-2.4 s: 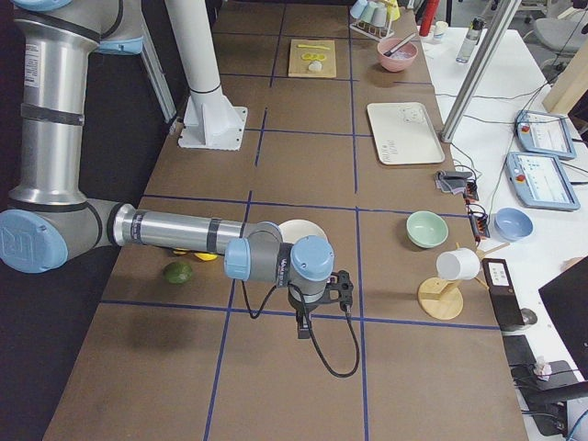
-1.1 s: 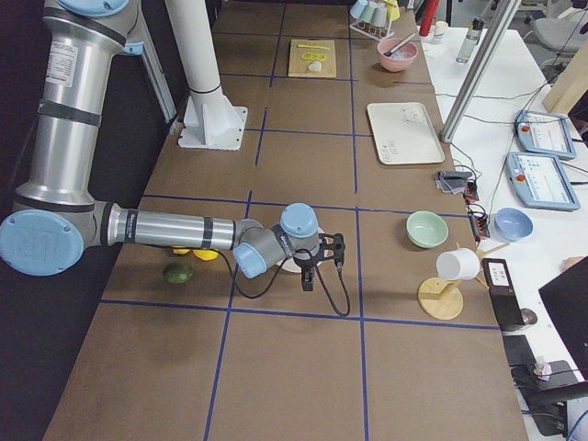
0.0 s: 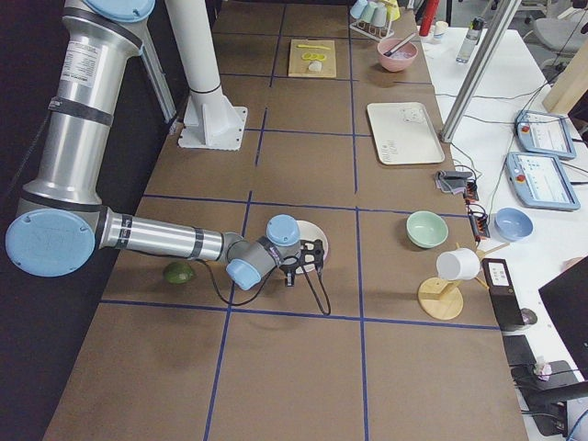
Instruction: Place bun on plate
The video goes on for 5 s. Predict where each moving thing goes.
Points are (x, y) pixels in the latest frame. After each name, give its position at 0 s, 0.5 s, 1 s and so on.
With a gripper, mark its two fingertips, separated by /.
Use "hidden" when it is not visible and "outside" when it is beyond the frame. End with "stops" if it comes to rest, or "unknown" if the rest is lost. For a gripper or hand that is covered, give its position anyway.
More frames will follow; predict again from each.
round cream plate: (299, 245) (298, 226) (317, 170) (320, 139) (318, 121) stops
robot's right gripper: (292, 270)/(292, 279) (297, 251)/(297, 252) (320, 194)/(320, 195) (321, 145)/(320, 146) (313, 136)/(312, 137) (314, 139)/(313, 143) (331, 141)/(328, 156) (351, 167)/(352, 185) (356, 216)/(361, 238) (346, 261)/(354, 290) (319, 297)/(322, 329)

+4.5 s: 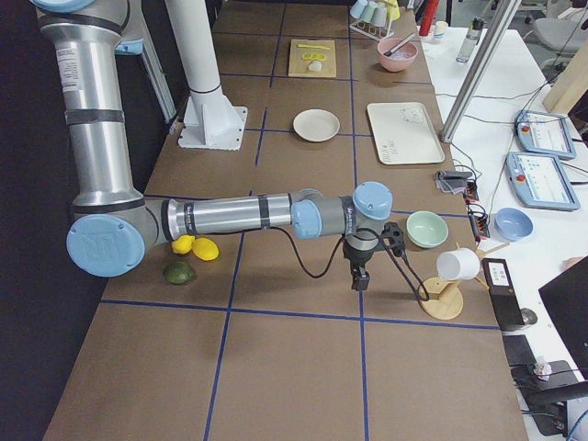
robot's left gripper: outside outside outside outside outside outside outside outside (329, 5)/(324, 11) (324, 36)/(321, 45) (322, 60)/(319, 69)
robot's right gripper: (346, 261)/(354, 289) (319, 297)/(322, 329) (312, 304)/(312, 337) (309, 305)/(308, 339) (309, 306)/(307, 339) (310, 305)/(308, 338) (312, 302)/(311, 336) stops

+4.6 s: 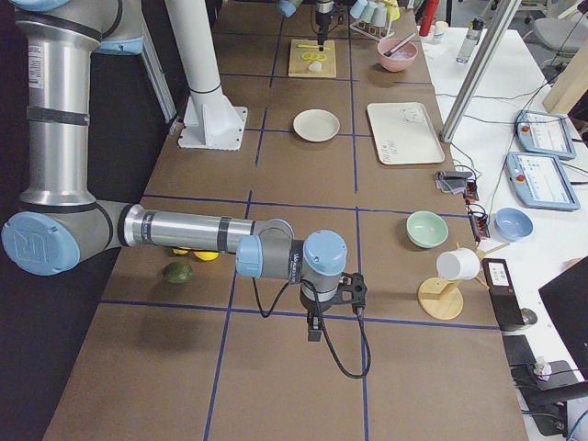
small white bun: (315, 66) (315, 66) (315, 66) (315, 66) (315, 73) (316, 93) (317, 114) (317, 124) stops
robot's left gripper: (323, 43)/(320, 53) (321, 63)/(318, 72) (318, 67)/(315, 75) (316, 69)/(314, 73) (316, 69)/(316, 70) (322, 79)/(322, 81) (323, 119)/(324, 121) (320, 128)/(321, 132) (320, 119)/(322, 131) (325, 94)/(323, 106) (338, 48)/(332, 59)

